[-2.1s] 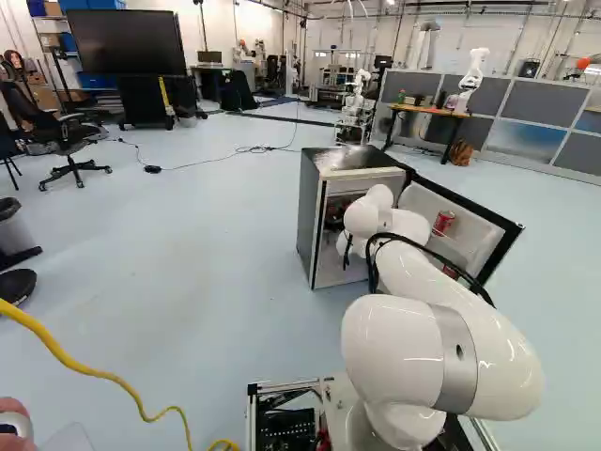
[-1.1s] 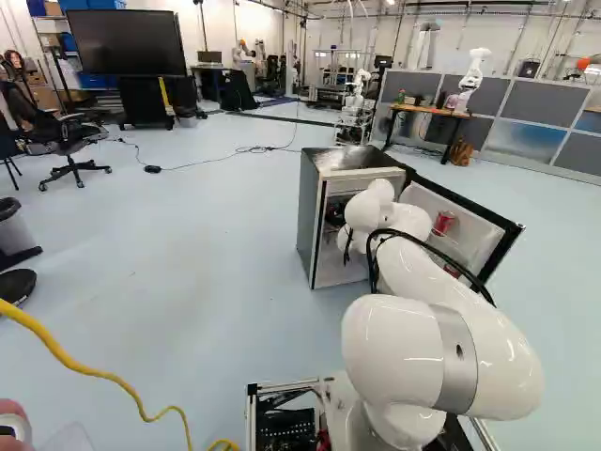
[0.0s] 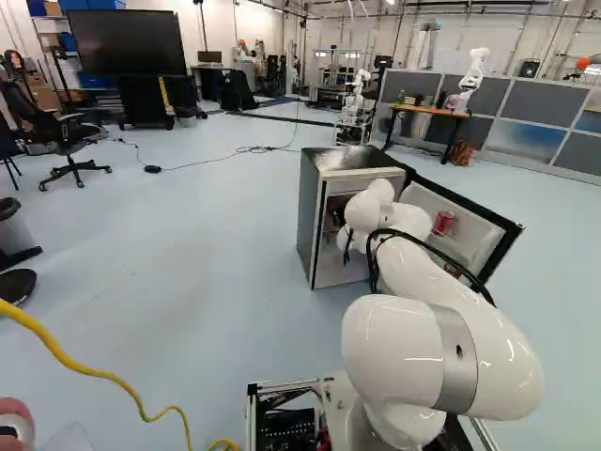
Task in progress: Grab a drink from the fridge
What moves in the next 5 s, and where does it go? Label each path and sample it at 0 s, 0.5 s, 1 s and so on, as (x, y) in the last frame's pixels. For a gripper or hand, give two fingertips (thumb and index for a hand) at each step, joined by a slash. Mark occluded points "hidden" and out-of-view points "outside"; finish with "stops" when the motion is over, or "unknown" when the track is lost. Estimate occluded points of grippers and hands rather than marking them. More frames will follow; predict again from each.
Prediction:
human hand: (4, 441)/(24, 410) (8, 436)/(21, 408) (36, 442)/(73, 441) (30, 440)/(65, 437) (28, 445)/(61, 440) (26, 445)/(60, 441) (25, 445)/(59, 441) stops
robot's right gripper: (332, 206)/(333, 206) (329, 208)/(336, 205) (324, 212)/(345, 204) (327, 210)/(349, 204) (332, 209)/(355, 204) (336, 208)/(360, 205) stops

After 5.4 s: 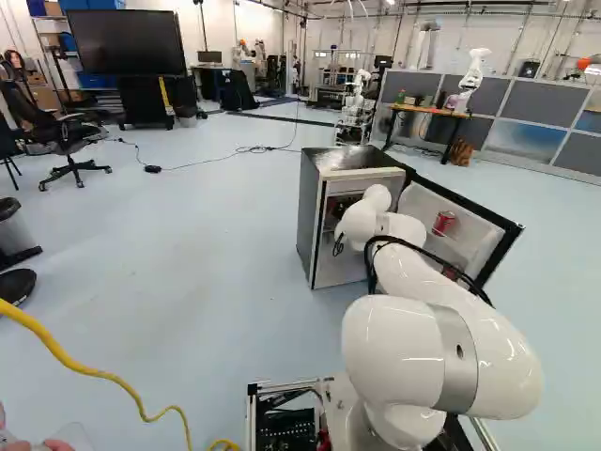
human hand: (21, 444)/(54, 442) (21, 445)/(54, 442) (21, 445)/(54, 443) (22, 446)/(54, 444) (23, 447)/(53, 443) (18, 449)/(49, 443) (17, 449)/(48, 445) (17, 449)/(46, 445) (17, 449)/(46, 445) (20, 447)/(48, 440) (24, 431)/(51, 430)
robot's right gripper: (337, 204)/(360, 202) (337, 204)/(360, 202) (337, 206)/(360, 204) (337, 207)/(359, 204) (337, 202)/(360, 200) (338, 202)/(359, 199) (347, 199)/(349, 199) (348, 199)/(348, 199) (345, 200)/(352, 199) (338, 202)/(360, 200) (338, 206)/(362, 204)

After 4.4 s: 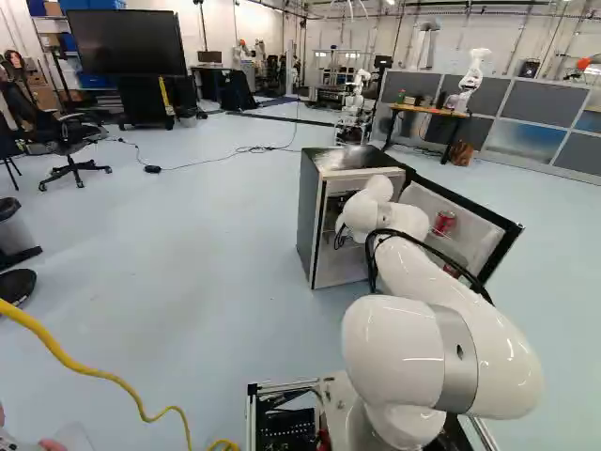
human hand: (19, 449)/(48, 442) (23, 434)/(50, 432) (20, 420)/(52, 422) (11, 401)/(47, 408) (5, 403)/(37, 399) (2, 423)/(28, 402) (1, 431)/(22, 409) (1, 441)/(17, 419) (0, 447)/(14, 425) outside outside
robot's right gripper: (339, 202)/(359, 200) (338, 205)/(361, 203) (339, 210)/(363, 208) (341, 213)/(366, 212) (342, 216)/(368, 215) (344, 220)/(371, 219) (344, 224)/(372, 223) (344, 225)/(373, 224) (344, 227)/(374, 227) (345, 232)/(375, 232) (346, 232)/(378, 232)

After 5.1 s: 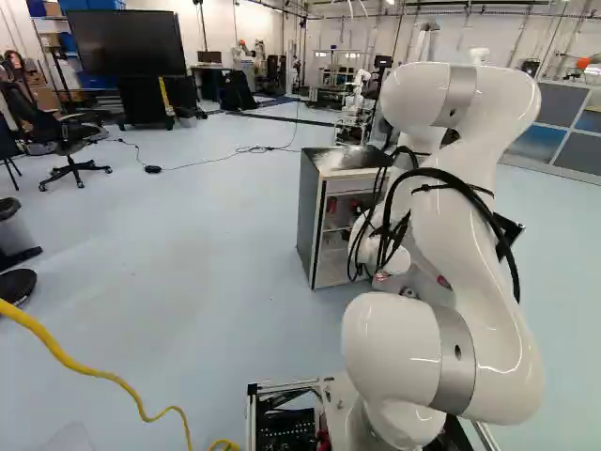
robot's right gripper: (347, 231)/(379, 231) (350, 227)/(384, 227) (351, 224)/(386, 225) (351, 224)/(386, 225) (351, 224)/(386, 225) (352, 223)/(388, 223) (359, 221)/(395, 223) (371, 220)/(408, 223) (380, 217)/(416, 222) (390, 214)/(427, 222) (403, 214)/(440, 224)

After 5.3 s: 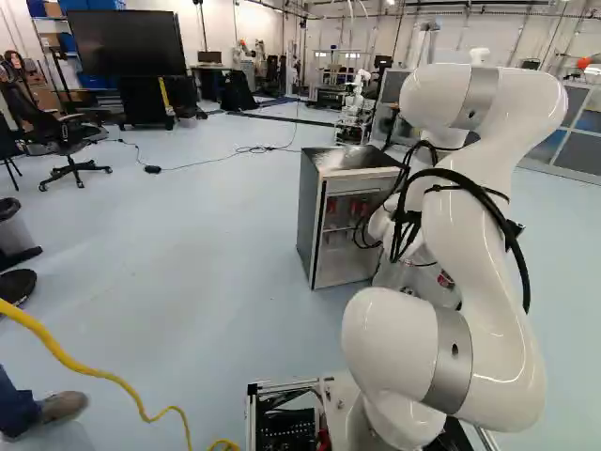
robot's right gripper: (411, 215)/(448, 226) (416, 215)/(452, 229) (417, 213)/(451, 231) (418, 212)/(451, 230) (422, 212)/(456, 230) (426, 212)/(458, 229) (437, 216)/(449, 222) stops

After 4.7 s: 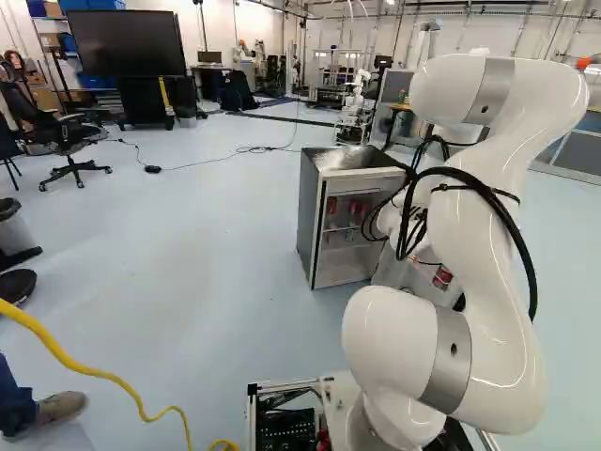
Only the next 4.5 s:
robot's right gripper: (440, 215)/(452, 222) (442, 216)/(455, 223) (443, 213)/(456, 220) (431, 206)/(445, 212) (413, 202)/(427, 207) (397, 190)/(410, 195) (384, 176)/(397, 180) (373, 164)/(385, 169) (361, 163)/(372, 167) (355, 157)/(366, 161)

